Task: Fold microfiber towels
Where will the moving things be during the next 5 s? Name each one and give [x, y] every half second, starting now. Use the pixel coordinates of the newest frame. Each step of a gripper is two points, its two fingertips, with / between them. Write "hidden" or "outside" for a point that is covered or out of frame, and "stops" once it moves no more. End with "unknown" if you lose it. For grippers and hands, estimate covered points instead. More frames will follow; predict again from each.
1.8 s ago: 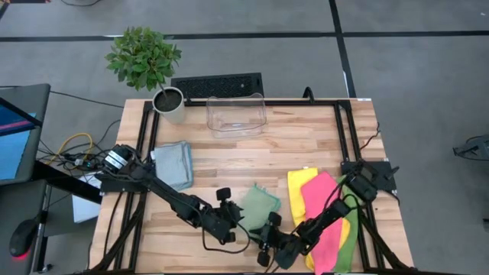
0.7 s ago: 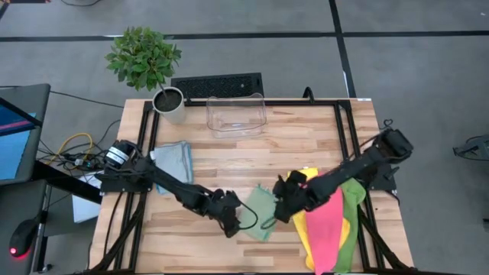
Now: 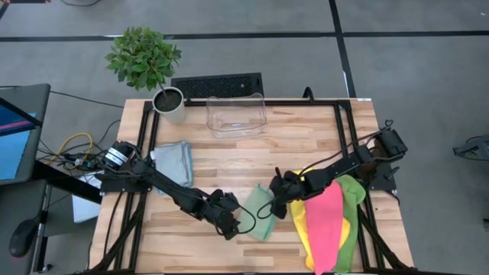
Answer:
light green towel: [258, 212] [251, 214] [227, 202] [204, 190] [180, 179] [173, 170] [171, 168] [170, 166] [173, 165] stops
robot's left gripper: [235, 210]/[240, 222] [232, 208]/[237, 220] [207, 193]/[215, 205] [183, 184]/[192, 194] [176, 182]/[185, 192] [174, 180]/[183, 191] [173, 179]/[183, 189] [171, 176]/[181, 186] [172, 174]/[182, 184] [160, 153]/[172, 157] [164, 139]/[176, 143]
robot's right gripper: [271, 204]/[276, 192] [263, 202]/[264, 199] [238, 192]/[238, 191] [207, 182]/[207, 180] [188, 172]/[188, 171] [182, 163]/[182, 161] [181, 158]/[181, 157] [177, 153]/[177, 150] [178, 142]/[180, 128] [235, 156]/[236, 141] [268, 162]/[271, 143]

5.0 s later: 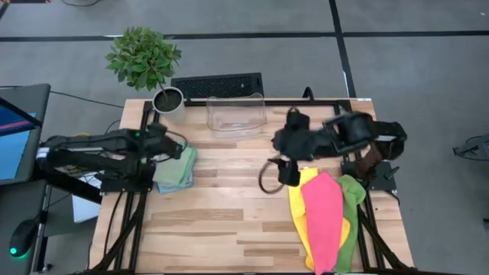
robot's left gripper: [164, 139]/[176, 143] [164, 137]/[175, 141] [168, 143]/[178, 146] [171, 145]/[179, 148] [172, 145]/[173, 145] [158, 143]/[159, 143] [168, 139]/[174, 139] [165, 143]/[174, 144] [207, 151]/[210, 153] [236, 186]/[236, 192] [268, 229]/[265, 237]
robot's right gripper: [268, 162]/[271, 143] [281, 185]/[283, 163] [281, 189]/[284, 167] [281, 188]/[284, 167] [281, 188]/[284, 167] [281, 188]/[284, 167] [285, 197]/[287, 175] [275, 208]/[276, 187] [290, 241]/[295, 221] [321, 270]/[330, 255] outside/[325, 268]

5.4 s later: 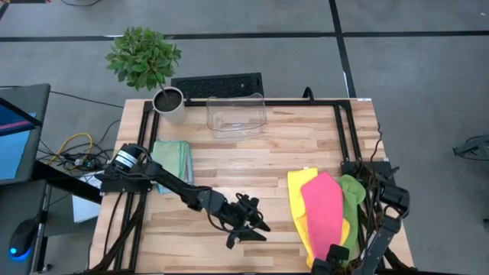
pink towel: [322, 219] [322, 219] [319, 218] [309, 215] [300, 209] [295, 205] [294, 205] [291, 206] [285, 208] [274, 211] [249, 215]
robot's left gripper: [270, 232]/[266, 240] [270, 232]/[266, 240] [272, 225]/[269, 234] [275, 214]/[273, 224] [273, 201]/[274, 211] [271, 198]/[273, 208] [274, 202]/[276, 211] [283, 208]/[285, 217] [280, 204]/[281, 206] [245, 189]/[245, 189] [211, 196]/[211, 196]
robot's right gripper: outside/[325, 264] [326, 269]/[326, 267] [315, 260]/[315, 260] [296, 230]/[296, 230] [289, 210]/[289, 209] [287, 199]/[287, 198] [287, 199]/[287, 198] [286, 200]/[287, 199] [287, 201]/[287, 200] [288, 209]/[288, 208] [286, 224]/[287, 222]

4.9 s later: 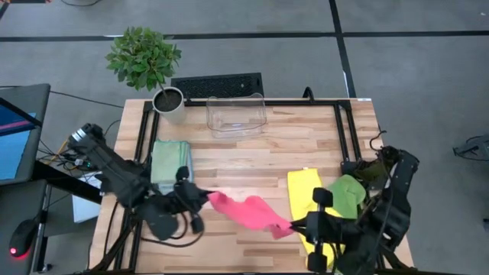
pink towel: [252, 214] [238, 219] [241, 206] [243, 194] [248, 181] [244, 194] [238, 230] [241, 218] [244, 206] [246, 199] [246, 199]
robot's left gripper: [217, 193]/[217, 193] [206, 209]/[206, 209] [204, 180]/[204, 180] [203, 168]/[203, 168] [209, 155]/[209, 155] [199, 192]/[199, 192] [194, 199]/[194, 199] [196, 182]/[196, 182] [204, 177]/[204, 177] [218, 187]/[217, 191] [214, 182]/[213, 192]
robot's right gripper: [286, 225]/[286, 224] [271, 230]/[272, 228] [274, 200]/[275, 198] [276, 180]/[277, 178] [280, 162]/[281, 160] [282, 203]/[282, 202] [277, 222]/[277, 221] [276, 191]/[276, 190] [274, 180]/[275, 179] stops

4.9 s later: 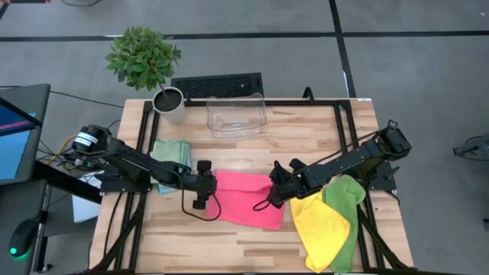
robot's right gripper: [276, 182]/[276, 180] [276, 182]/[277, 181] [276, 183]/[277, 182] [276, 183]/[277, 182] [277, 184]/[278, 182] [283, 182]/[286, 177] [284, 192]/[287, 185] [282, 201]/[285, 194] [281, 199]/[284, 191] [279, 194]/[282, 187] [279, 191]/[279, 190]

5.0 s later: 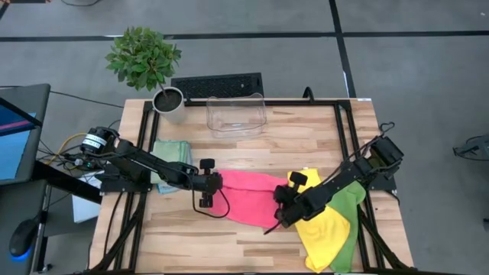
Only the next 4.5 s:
robot's right gripper: [279, 191]/[279, 190] [279, 191]/[280, 190] [279, 191]/[280, 190] [280, 191]/[280, 191] [281, 191]/[281, 191] [281, 192]/[281, 192] [281, 192]/[281, 192] [281, 193]/[282, 193] [285, 196]/[285, 196] [282, 206]/[283, 201]

